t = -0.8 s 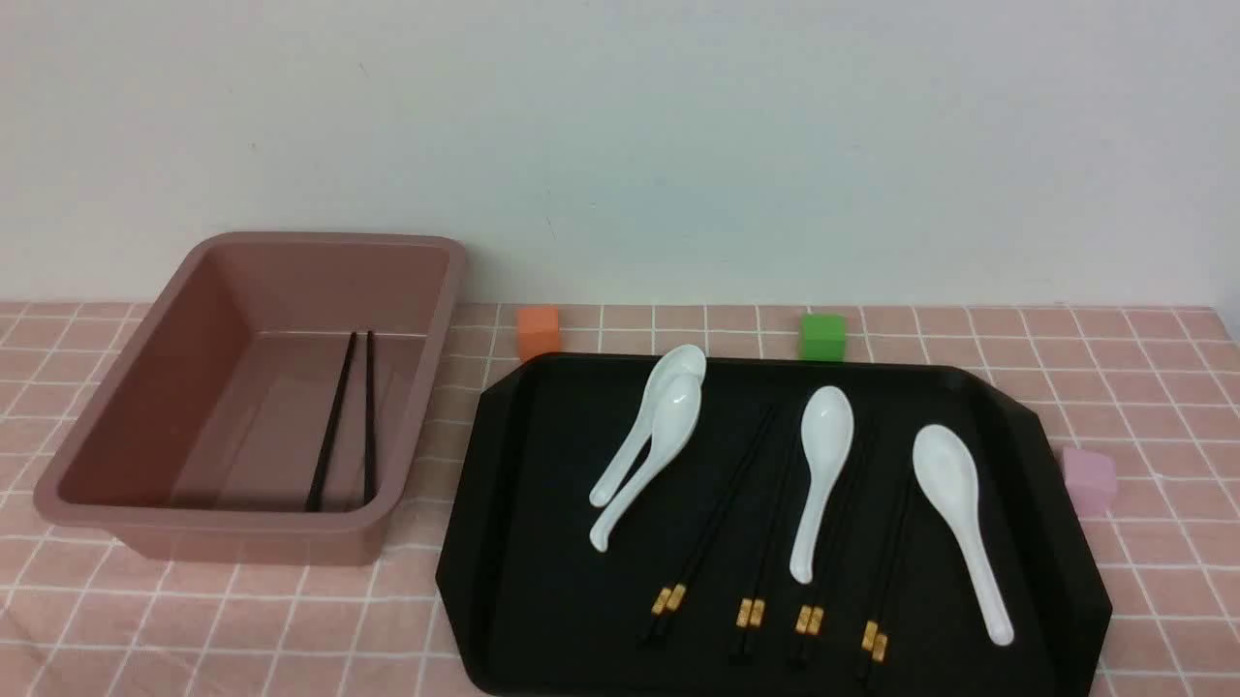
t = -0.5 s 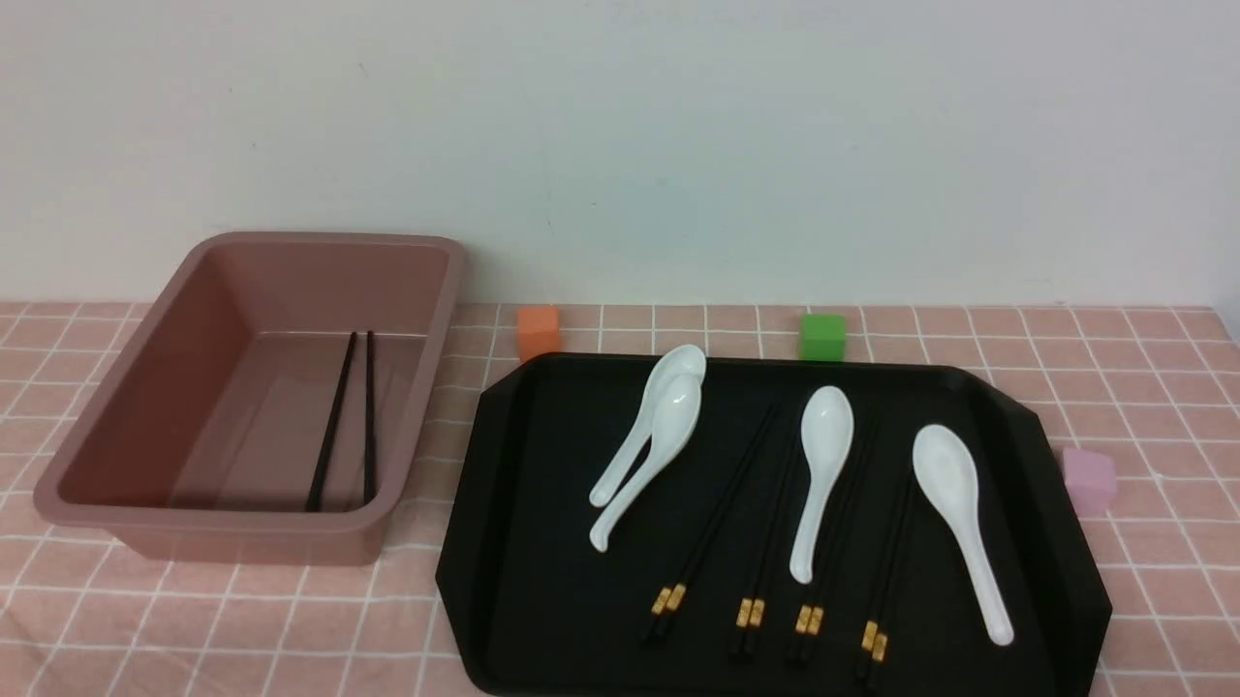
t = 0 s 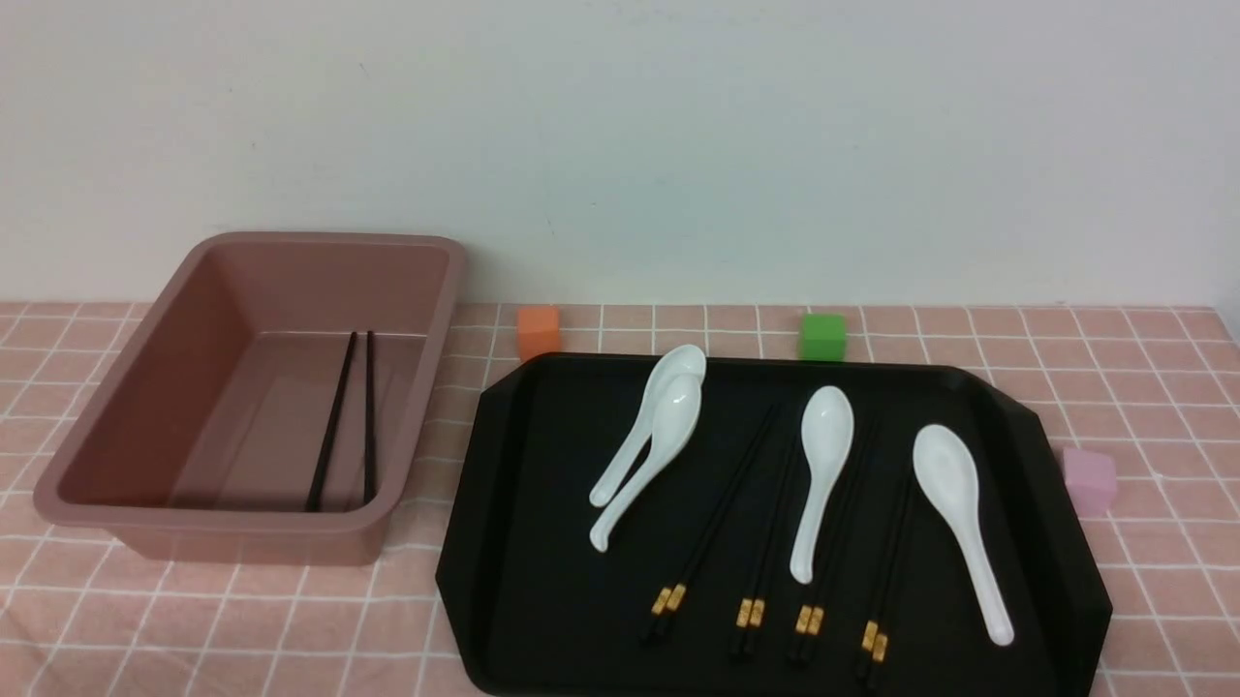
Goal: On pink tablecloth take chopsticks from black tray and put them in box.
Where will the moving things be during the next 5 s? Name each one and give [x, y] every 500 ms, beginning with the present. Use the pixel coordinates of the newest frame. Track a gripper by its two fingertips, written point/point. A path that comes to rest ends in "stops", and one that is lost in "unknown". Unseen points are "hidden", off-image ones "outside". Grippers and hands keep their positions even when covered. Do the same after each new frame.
black chopstick pair with gold bands: [713, 523] [713, 523] [713, 523] [713, 523] [713, 523] [713, 523] [713, 523] [713, 518] [728, 429] [599, 264] [405, 313]
white soup spoon: [821, 470] [821, 470] [821, 470] [821, 470] [821, 470] [821, 470] [821, 470] [839, 477] [851, 482] stops
robot's left gripper: outside [32, 681]/[32, 673] [180, 648]/[193, 645] [516, 582]/[516, 582] [682, 586]/[702, 597] [658, 577]/[711, 607] [659, 581]/[709, 610] [674, 591]/[692, 602] [662, 561]/[681, 570] [548, 361]/[574, 368] [260, 405]/[284, 405]

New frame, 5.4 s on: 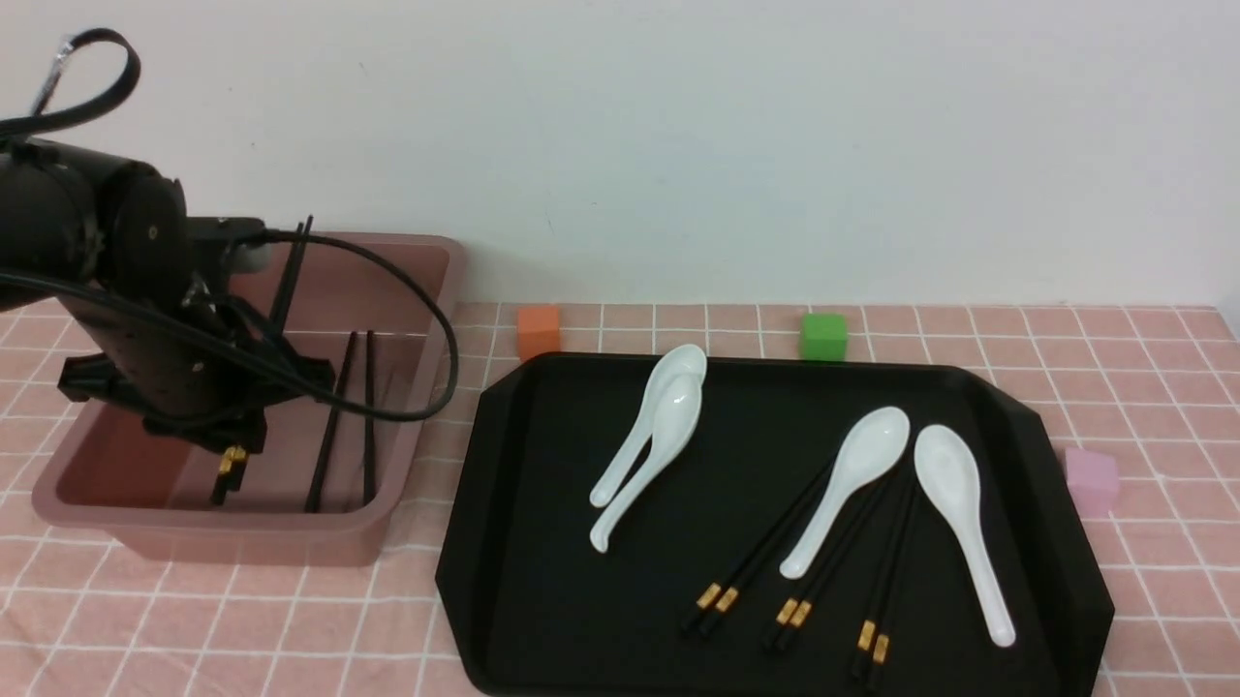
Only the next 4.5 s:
black chopstick pair with gold bands: [265, 362] [301, 407] [314, 422] stops
robot's left gripper: [238, 445]/[261, 444] [207, 437]/[272, 434] [143, 340]/[143, 340] [81, 590]/[81, 590] [112, 643]/[112, 643] outside outside stops

